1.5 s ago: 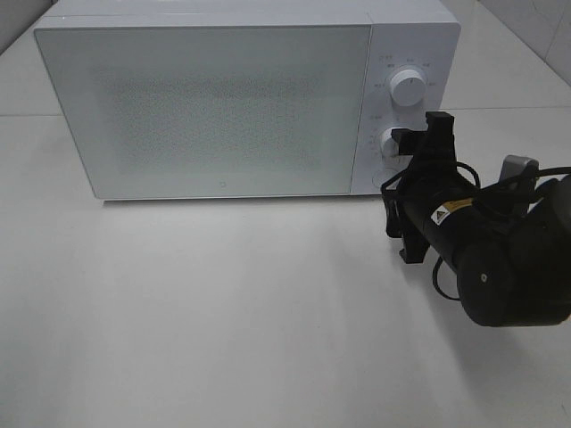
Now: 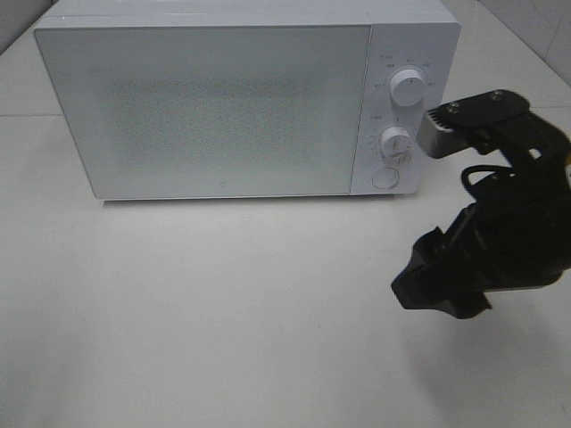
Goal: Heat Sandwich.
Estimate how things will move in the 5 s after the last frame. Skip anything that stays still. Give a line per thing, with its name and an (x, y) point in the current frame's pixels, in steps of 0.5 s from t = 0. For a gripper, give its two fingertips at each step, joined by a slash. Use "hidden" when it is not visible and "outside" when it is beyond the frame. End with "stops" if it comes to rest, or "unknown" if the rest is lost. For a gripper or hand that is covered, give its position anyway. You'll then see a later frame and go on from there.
black robot gripper: (395, 285)/(409, 302) outside outside outside outside outside outside outside outside (477, 91)/(487, 103) (407, 158)/(414, 160)

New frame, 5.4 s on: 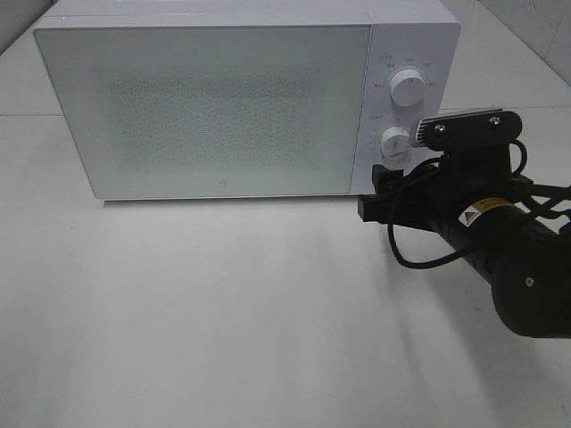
white microwave door: (211, 112) (211, 112) (211, 112) (211, 112) (211, 112) (211, 112) (211, 112) (211, 112) (210, 115) (210, 121) (209, 126)
black robot gripper: (376, 185)/(382, 185) (376, 190)/(382, 190) (389, 169)/(393, 175) (395, 177)/(397, 183) (400, 185)/(401, 191) (395, 192)/(396, 199) (382, 189)/(384, 196) (384, 177)/(385, 184) stops

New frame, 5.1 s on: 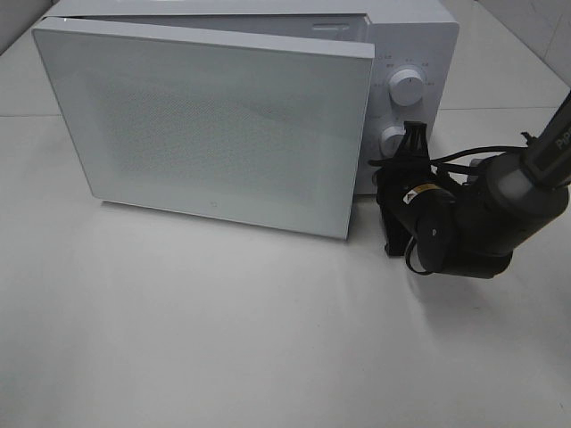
white microwave door: (209, 128) (165, 169) (129, 202) stops
black robot gripper: (382, 175)/(383, 181) (382, 175)/(383, 181) (382, 175)/(383, 181) (382, 175)/(383, 181) (386, 173)/(387, 180) (401, 186)/(402, 193) (412, 222)/(413, 228) (415, 251)/(414, 259) (415, 254)/(423, 268) (442, 236)/(459, 249) (462, 235)/(473, 243)

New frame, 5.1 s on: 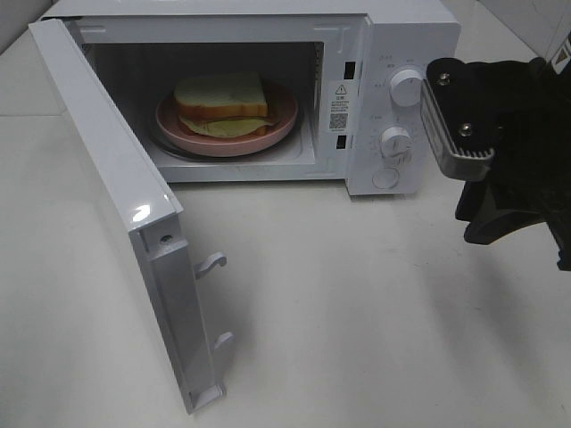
black robot gripper: (465, 235)/(475, 243) (471, 250)/(479, 257) (461, 256)/(471, 264) (430, 229)/(440, 236) (367, 193)/(374, 200) (312, 172)/(317, 180) (282, 164)/(285, 180) (260, 158)/(262, 183) (242, 149)/(244, 179) (234, 144)/(236, 174) (234, 142)/(235, 163)

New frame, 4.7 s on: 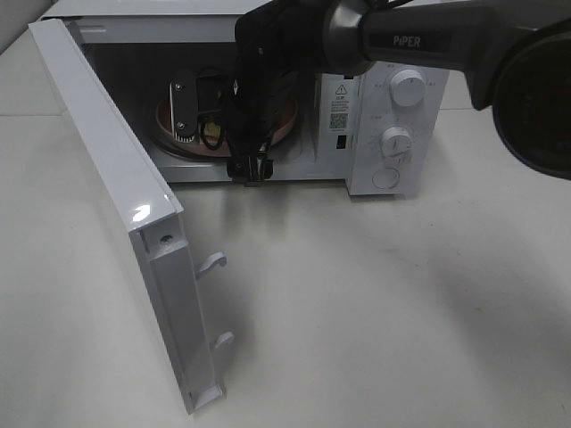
pink plate with sandwich: (227, 116) (227, 113) (228, 112) (226, 113) (217, 120) (212, 130) (216, 136) (219, 142) (251, 153) (296, 169) (386, 205)
black robot gripper: (233, 144)/(235, 173) (234, 142)/(235, 157) (235, 141)/(237, 150) (235, 141)/(238, 150) (235, 142)/(240, 152) (244, 148)/(249, 158) (259, 151)/(264, 162) (274, 155)/(278, 167) (319, 167)/(323, 180) (374, 193)/(368, 211) (459, 254)/(454, 276)

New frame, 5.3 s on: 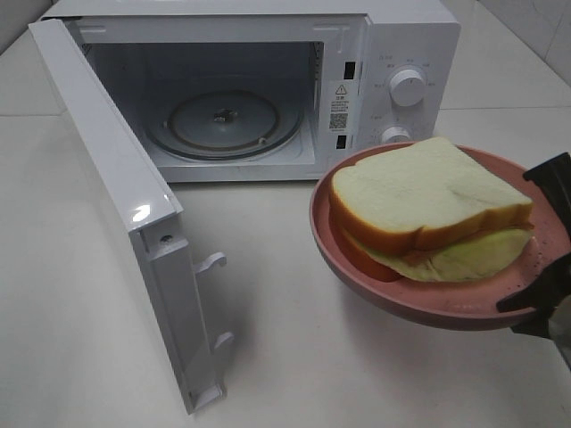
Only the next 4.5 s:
pink plate with sandwich: (441, 234) (516, 215) (569, 206) (569, 204) hidden hidden hidden hidden hidden (569, 278)
black robot gripper: (500, 305)/(514, 327) outside outside outside outside outside (569, 253)/(569, 266) (569, 248)/(569, 261) (561, 257)/(562, 270) (553, 266)/(555, 278)

